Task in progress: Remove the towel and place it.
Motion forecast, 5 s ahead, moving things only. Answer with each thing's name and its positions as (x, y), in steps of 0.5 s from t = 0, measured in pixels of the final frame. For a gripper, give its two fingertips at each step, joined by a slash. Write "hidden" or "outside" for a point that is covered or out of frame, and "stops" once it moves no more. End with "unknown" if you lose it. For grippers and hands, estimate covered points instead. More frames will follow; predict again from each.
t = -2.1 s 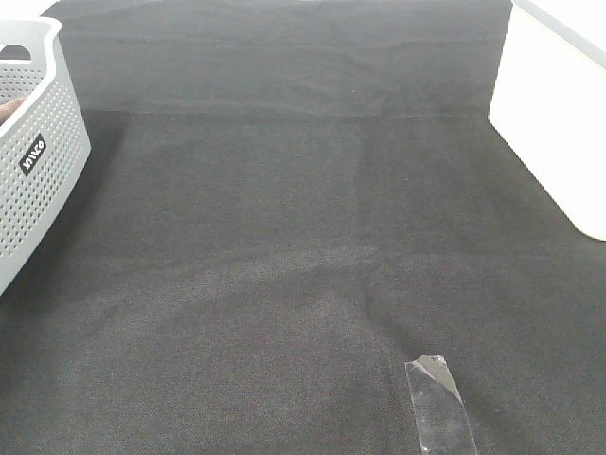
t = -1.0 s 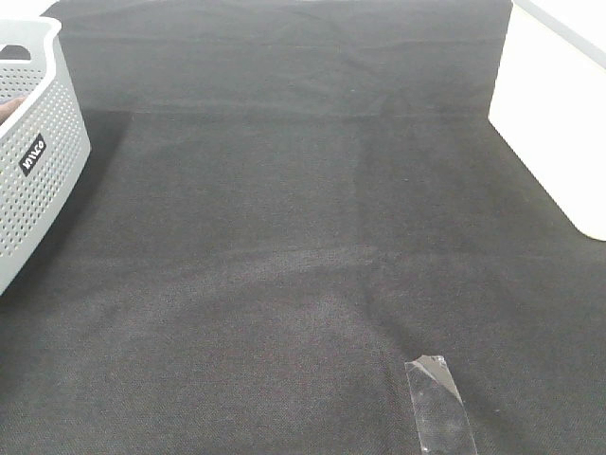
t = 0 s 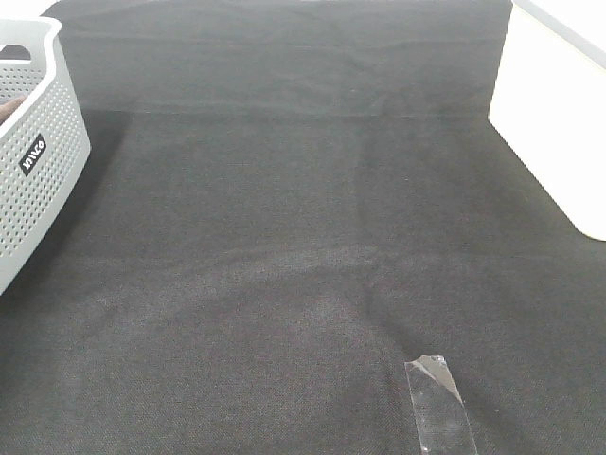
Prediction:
brown towel: (8, 110) (9, 107) (18, 81) (82, 78) (141, 82) (156, 85) (157, 88) (159, 90) (167, 93) (192, 76) (207, 89)
right gripper: outside outside outside outside (455, 149)/(498, 93) (354, 128)/(376, 90) (242, 130)/(255, 98) (215, 148)/(217, 138) (224, 152)/(225, 144) (294, 87)/(296, 79) outside

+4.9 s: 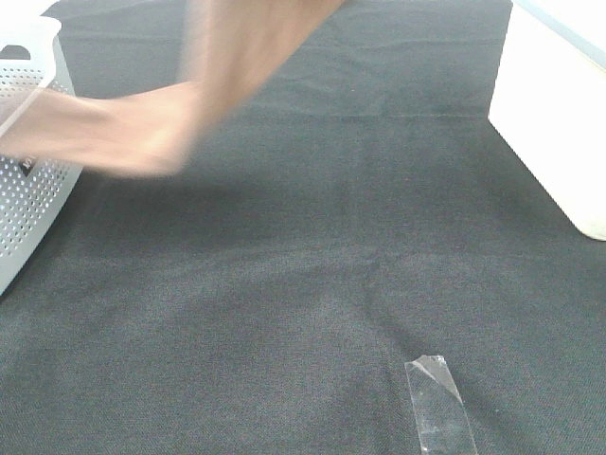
brown towel: (185, 90) (336, 80) (292, 74) (276, 69) (289, 68) (299, 68) (297, 67) (289, 70) (281, 78) (292, 113) (292, 175)
right gripper: outside outside outside outside outside outside outside outside outside (535, 83)/(542, 91) (563, 150)/(570, 157)

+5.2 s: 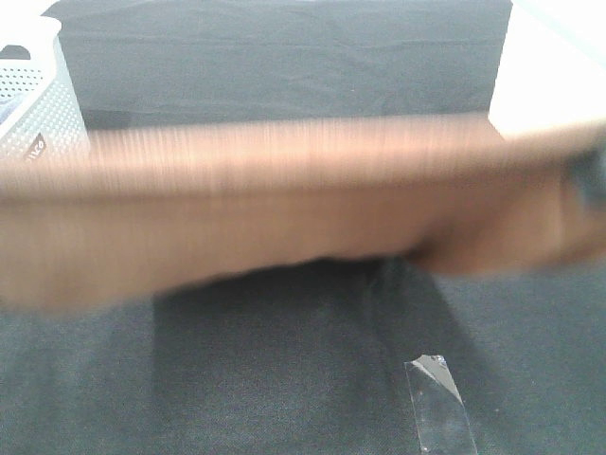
brown towel: (289, 204) (286, 309) (289, 325) (289, 330) stops
left gripper: outside outside (16, 450)/(9, 452) (23, 452)/(15, 453) outside outside outside outside outside outside (193, 362)/(118, 330)
right gripper: (580, 190)/(587, 197) (557, 389)/(566, 397) (526, 426)/(535, 432) (497, 436)/(506, 441) outside outside outside outside outside outside (446, 301)/(527, 280)

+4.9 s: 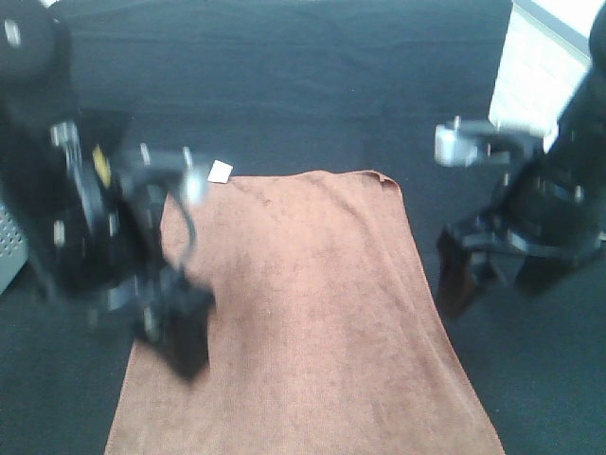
brown towel: (294, 330) (294, 330) (294, 330) (294, 330) (294, 330) (294, 330) (294, 330) (294, 330) (294, 330) (294, 329) (297, 318)
left gripper: (193, 381)/(118, 346) (189, 241)/(118, 224) (194, 194)/(131, 184) (183, 189)/(125, 191) (198, 191)/(146, 195) (204, 188)/(153, 193) (235, 191)/(184, 195) (234, 191)/(184, 195) (195, 200)/(190, 201) (196, 196)/(191, 197) (202, 172)/(197, 173)
right gripper: (447, 316)/(526, 292) (438, 207)/(531, 200) (430, 164)/(502, 178) (406, 176)/(471, 187) (381, 184)/(439, 190) (366, 183)/(424, 185) (345, 186)/(398, 181) (358, 186)/(390, 181) (380, 185)/(386, 185) (381, 182)/(388, 182) (390, 154)/(397, 154)

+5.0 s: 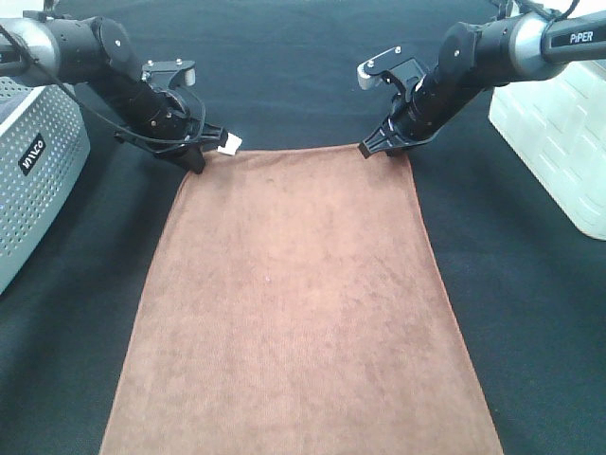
brown towel: (297, 318) (298, 299) (297, 291) (296, 283) (296, 283) (296, 284) (294, 289) (294, 295) (294, 300) stops
left gripper: (202, 172)/(197, 173) (205, 131)/(200, 133) (209, 108)/(204, 111) (212, 88)/(207, 90) (212, 100)/(207, 103) (213, 113)/(207, 115) (214, 121)/(208, 124) (216, 128)/(210, 132) (221, 136)/(211, 140) stops
right gripper: (390, 154)/(397, 154) (390, 118)/(397, 118) (387, 108)/(393, 109) (384, 100)/(390, 101) (384, 99)/(390, 100) (382, 100)/(388, 101) (379, 112)/(385, 113) (377, 127)/(383, 129) (377, 137)/(385, 139) (377, 135)/(386, 137) (378, 120)/(387, 122)

